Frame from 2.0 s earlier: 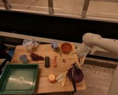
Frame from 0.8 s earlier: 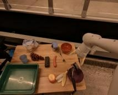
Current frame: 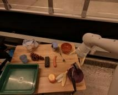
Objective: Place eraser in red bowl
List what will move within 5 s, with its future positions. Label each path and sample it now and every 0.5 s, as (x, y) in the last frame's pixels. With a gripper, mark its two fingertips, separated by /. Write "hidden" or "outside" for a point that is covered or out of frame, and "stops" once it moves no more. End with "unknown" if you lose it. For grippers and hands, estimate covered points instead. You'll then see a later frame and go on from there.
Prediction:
robot's right gripper: (72, 55)/(82, 64) (71, 55)/(82, 64) (62, 53)/(74, 59) (59, 53)/(71, 58) (54, 52)/(66, 56) (46, 51)/(58, 52) (46, 51)/(59, 53) (42, 53)/(54, 54) (38, 57)/(50, 57) (38, 57)/(50, 57) (39, 58)/(50, 58)

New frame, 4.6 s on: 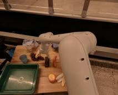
black eraser: (47, 62) (47, 62) (47, 62) (47, 62) (48, 62) (47, 62) (49, 55) (54, 50) (57, 48) (61, 45) (66, 41)
robot's right gripper: (38, 57)/(50, 57) (40, 58)/(51, 59) (41, 59)/(52, 60) (42, 59)/(53, 61) (45, 60)/(51, 61) (48, 60)/(48, 60) (50, 53)/(51, 53) (58, 47)/(59, 47) (59, 46)/(60, 46) (63, 43)/(64, 43) (68, 39)/(69, 39)

